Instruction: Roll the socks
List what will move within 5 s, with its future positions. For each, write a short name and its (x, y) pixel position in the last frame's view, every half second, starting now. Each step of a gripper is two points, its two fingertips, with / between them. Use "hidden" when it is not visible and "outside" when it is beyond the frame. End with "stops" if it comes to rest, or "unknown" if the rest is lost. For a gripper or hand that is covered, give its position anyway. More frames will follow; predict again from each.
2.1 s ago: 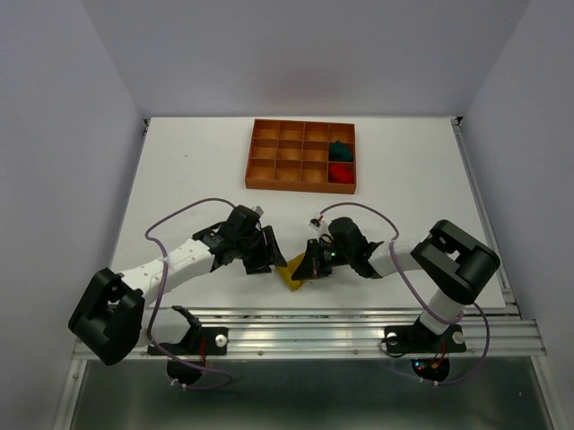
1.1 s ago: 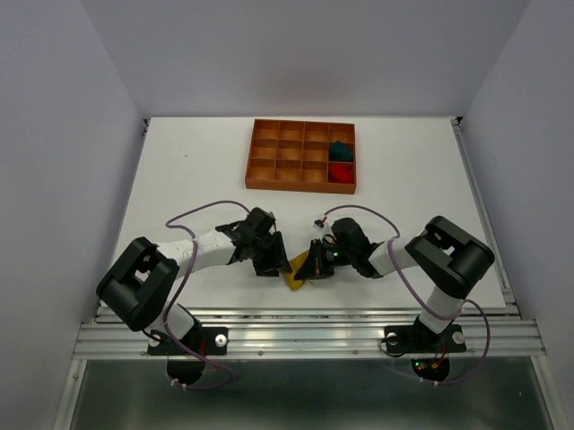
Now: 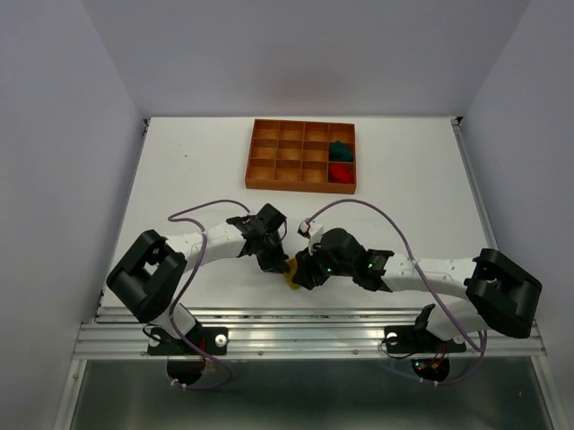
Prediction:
robot's left gripper: (287, 271)/(287, 271) (285, 275)/(285, 275) (285, 276)/(285, 276) (285, 276)/(285, 276) (285, 275)/(285, 275) (266, 264)/(275, 258) (261, 268)/(271, 263) (272, 269)/(283, 264) (276, 276)/(288, 271) (281, 275)/(291, 271) (293, 269)/(293, 269)
robot's right gripper: (291, 278)/(299, 270) (286, 284)/(295, 272) (284, 291)/(292, 278) (284, 290)/(292, 279) (289, 282)/(289, 282) (285, 284)/(286, 284) (285, 283)/(286, 282) (289, 282)/(290, 282) (292, 281)/(293, 281) (292, 280)/(293, 280) (292, 279)/(297, 278)

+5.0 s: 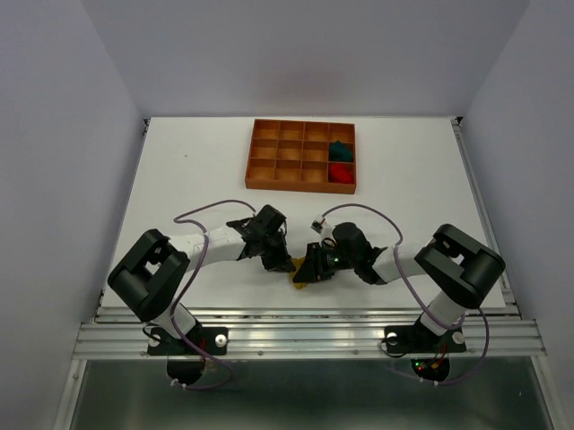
robot's right gripper: (292, 279)/(297, 278) (295, 274)/(306, 266) (289, 281)/(301, 270) (290, 281)/(301, 270) (290, 283)/(301, 271) (288, 285)/(299, 273) (287, 285)/(298, 273) (285, 290)/(296, 278) (288, 286)/(300, 275) (297, 280)/(305, 274) (295, 276)/(296, 275)

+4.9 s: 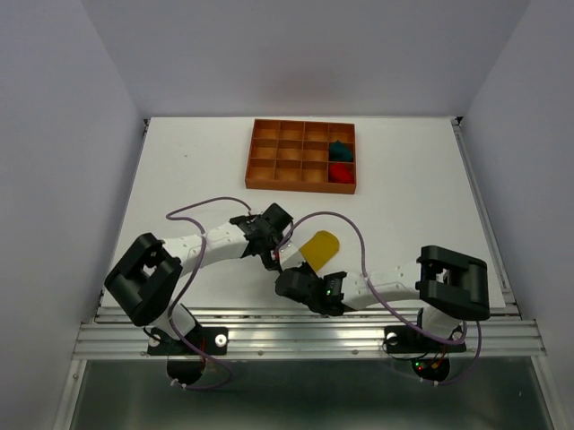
yellow socks: (311, 256) (305, 256) (297, 263) (298, 262) (299, 262) (300, 261) (302, 260) (308, 258) stops
robot's left gripper: (290, 267)/(290, 267) (267, 264)/(285, 255) (256, 257)/(275, 246) (254, 264)/(274, 255) (262, 268)/(281, 260) (269, 272)/(282, 266) (278, 269)/(284, 267) (288, 263)/(289, 263) stops
robot's right gripper: (295, 277)/(299, 274) (290, 278)/(291, 278) (286, 279)/(287, 279) (288, 278)/(288, 278) (292, 276)/(292, 276) (294, 275)/(294, 275) (293, 275)/(294, 275) (297, 267)/(303, 267) (293, 267)/(302, 258) (293, 278)/(302, 266) (295, 283)/(303, 270)

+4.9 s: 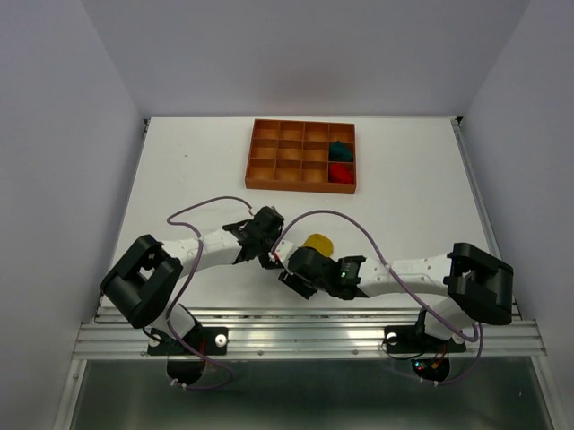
yellow socks: (309, 258) (309, 258) (305, 257) (290, 264) (285, 267) (284, 267) (283, 266) (275, 276) (277, 272) stops
robot's left gripper: (289, 265)/(289, 265) (290, 265)/(290, 265) (285, 266)/(291, 264) (263, 258)/(284, 249) (248, 262)/(270, 252) (239, 266)/(261, 254) (238, 271)/(259, 257) (237, 279)/(256, 263) (245, 281)/(263, 267) (251, 283)/(268, 271) (258, 280)/(269, 273)
robot's right gripper: (295, 283)/(303, 270) (296, 283)/(303, 271) (300, 275)/(303, 270) (284, 281)/(287, 276) (282, 280)/(285, 276) (280, 284)/(283, 281) (283, 277)/(286, 274) (274, 292)/(277, 288) (274, 286)/(277, 284) stops

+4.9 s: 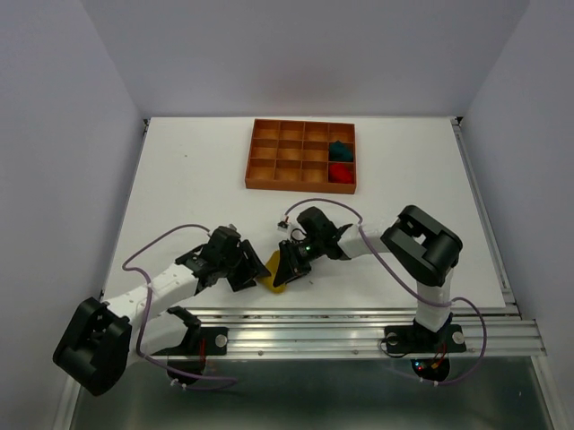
yellow socks: (280, 270) (282, 270) (284, 268) (286, 266) (286, 265) stops
robot's left gripper: (256, 282)/(269, 273) (266, 274)/(266, 274) (271, 270)/(271, 270) (272, 270)/(272, 270) (272, 270)/(272, 270) (274, 271)/(274, 271) (274, 271)/(274, 271) (274, 271)/(274, 271) (275, 271)/(275, 271) (275, 270)/(275, 270) (262, 266)/(273, 260)
robot's right gripper: (276, 284)/(278, 284) (276, 283)/(279, 283) (281, 273)/(292, 268) (281, 281)/(292, 266) (273, 288)/(284, 270) (275, 285)/(285, 268) (273, 288)/(284, 270) (271, 289)/(281, 271) (275, 287)/(286, 270) (283, 282)/(288, 276) (279, 278)/(284, 273)

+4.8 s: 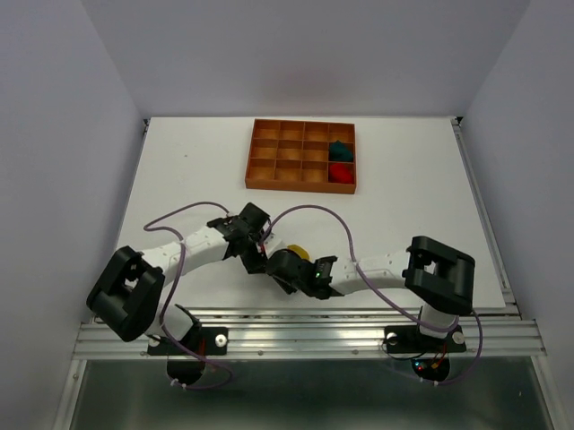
robot's left gripper: (266, 270)/(276, 265) (255, 266)/(265, 259) (260, 265)/(272, 258) (264, 266)/(276, 259) (275, 263)/(277, 262) (280, 262)/(282, 260) stops
robot's right gripper: (280, 280)/(285, 275) (276, 277)/(280, 274) (280, 275)/(283, 274) (281, 275)/(284, 275) (282, 275)/(285, 275) (292, 262)/(303, 257) (287, 274)/(299, 262) (286, 275)/(297, 261) (283, 279)/(294, 264) (284, 281)/(292, 269) (289, 272)/(289, 272)

